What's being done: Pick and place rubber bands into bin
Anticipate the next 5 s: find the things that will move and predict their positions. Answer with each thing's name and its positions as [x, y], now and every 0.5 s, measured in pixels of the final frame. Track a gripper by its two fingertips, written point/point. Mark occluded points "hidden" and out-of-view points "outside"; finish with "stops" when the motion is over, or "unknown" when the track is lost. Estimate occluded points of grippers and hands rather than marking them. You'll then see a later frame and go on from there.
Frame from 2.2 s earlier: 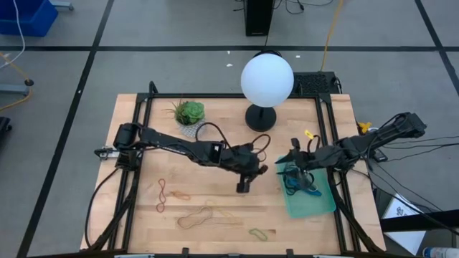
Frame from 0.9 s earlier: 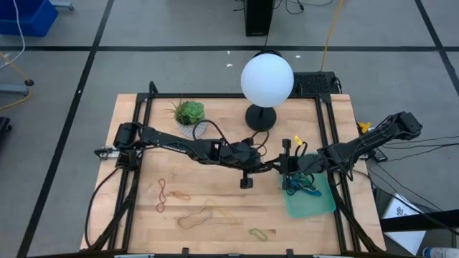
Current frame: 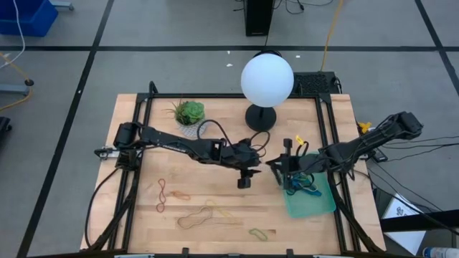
black rubber band: [276, 175] [282, 175] [288, 174] [293, 174] [293, 176] stops
robot's left gripper: [261, 162]/[261, 171] [237, 160]/[238, 170] [232, 161]/[234, 170] [231, 161]/[233, 170] [231, 161]/[233, 170] [230, 161]/[232, 171] [230, 161]/[232, 171] [228, 164]/[229, 174] [224, 185]/[222, 195] [223, 198]/[220, 209] [220, 204]/[216, 214]
robot's right gripper: [265, 162]/[265, 162] [276, 161]/[276, 161] [294, 155]/[294, 155] [301, 170]/[301, 170] [300, 173]/[300, 173] [300, 175]/[300, 175] [300, 176]/[301, 174] [302, 172]/[305, 164] [300, 172]/[301, 163] [295, 173]/[297, 165] [293, 173]/[295, 165]

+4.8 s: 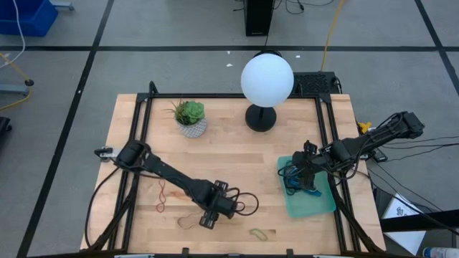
yellow rubber band: hidden hidden hidden hidden hidden hidden [255, 172] [256, 171] [256, 171] [259, 172] [276, 173]
robot's left gripper: [221, 203]/[217, 213] [220, 204]/[218, 212] [218, 209]/[217, 212] [219, 209]/[219, 210] [223, 203]/[223, 203] [248, 179]/[248, 179] [254, 170]/[254, 171] [254, 172]/[254, 172] [254, 170]/[254, 171] [251, 161]/[251, 171] [233, 158]/[233, 170]
robot's right gripper: [294, 173]/[295, 165] [293, 174]/[294, 166] [292, 174]/[293, 166] [291, 174]/[293, 166] [288, 175]/[289, 167] [273, 179]/[270, 170] [259, 177]/[257, 168] [255, 172]/[254, 166] [255, 170]/[255, 169] [255, 169]/[255, 169] [275, 169]/[275, 169]

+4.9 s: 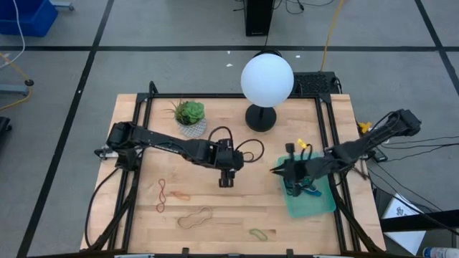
yellow rubber band: [273, 173] [288, 176] hidden hidden hidden hidden hidden hidden hidden [297, 176] [297, 176]
robot's left gripper: [235, 159]/[236, 171] [231, 156]/[232, 167] [233, 155]/[234, 167] [236, 156]/[237, 167] [236, 158]/[237, 170] [234, 158]/[235, 170] [231, 162]/[232, 174] [231, 162]/[232, 174] [231, 162]/[231, 174] [226, 162]/[227, 174] [225, 162]/[226, 174]
robot's right gripper: [269, 171]/[269, 171] [294, 173]/[294, 173] [301, 181]/[301, 181] [302, 179]/[302, 179] [302, 182]/[303, 176] [297, 174]/[299, 167] [279, 195]/[277, 186] [277, 194]/[274, 185] [271, 206]/[267, 197] [261, 226]/[257, 218] [253, 233]/[249, 225]

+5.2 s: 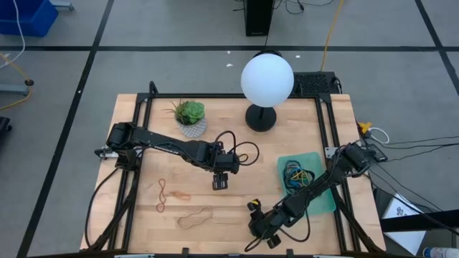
robot's left gripper: [225, 162]/[226, 174] [225, 162]/[226, 174] [225, 162]/[226, 174] [225, 162]/[226, 174] [225, 162]/[226, 174] [225, 162]/[226, 174] [225, 162]/[226, 174] [225, 162]/[226, 174] [225, 162]/[226, 174] [222, 163]/[223, 174] [202, 185]/[202, 197]
robot's right gripper: [252, 233]/[249, 225] [252, 233]/[250, 225] [253, 232]/[251, 227] [254, 231]/[254, 231] [263, 215]/[263, 215] [297, 180]/[297, 180] [302, 180]/[302, 180] [302, 180]/[302, 180] [302, 183]/[303, 177] [299, 181]/[301, 175] [290, 184]/[291, 177]

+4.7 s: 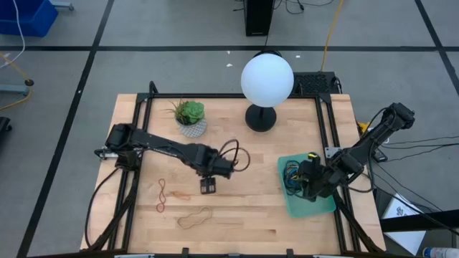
large tan rubber band: [195, 218] [195, 218] [195, 218] [195, 218] [195, 218] hidden hidden [253, 196] [256, 198] [256, 199] [264, 197]
robot's left gripper: [208, 168]/[210, 180] [202, 192]/[204, 204] [202, 203]/[204, 216] [200, 205]/[202, 216] [200, 207]/[201, 210] [209, 211]/[209, 211] [244, 193]/[244, 194] [256, 188]/[256, 188] [257, 186]/[257, 188] [257, 185]/[257, 189] [250, 182]/[250, 192]
robot's right gripper: [294, 182]/[295, 176] [289, 183]/[289, 176] [285, 184]/[285, 177] [285, 184]/[285, 177] [285, 184]/[285, 177] [283, 187]/[282, 179] [276, 193]/[275, 185] [263, 202]/[262, 194] [256, 205]/[255, 199] [256, 203]/[256, 203] [259, 202]/[259, 202]

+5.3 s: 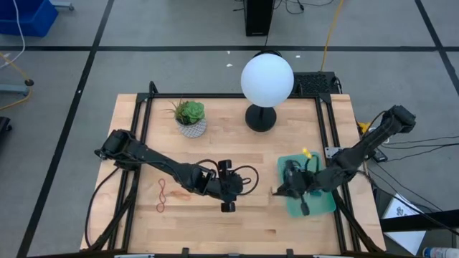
large tan rubber band: [272, 194] [292, 177] [291, 174] stops
robot's left gripper: [241, 180]/[242, 190] [241, 178]/[242, 189] [241, 178]/[242, 188] [230, 190]/[229, 200] [223, 191]/[223, 201] [211, 188]/[211, 198] [191, 192]/[191, 202] [184, 194]/[185, 204] [186, 194]/[186, 202] [187, 195]/[187, 197] [187, 198]/[187, 198]
robot's right gripper: [272, 195]/[272, 195] [292, 179]/[292, 179] [301, 178]/[301, 178] [302, 178]/[302, 178] [301, 182]/[303, 178] [301, 183]/[303, 176] [299, 181]/[301, 174] [296, 183]/[298, 176] stops

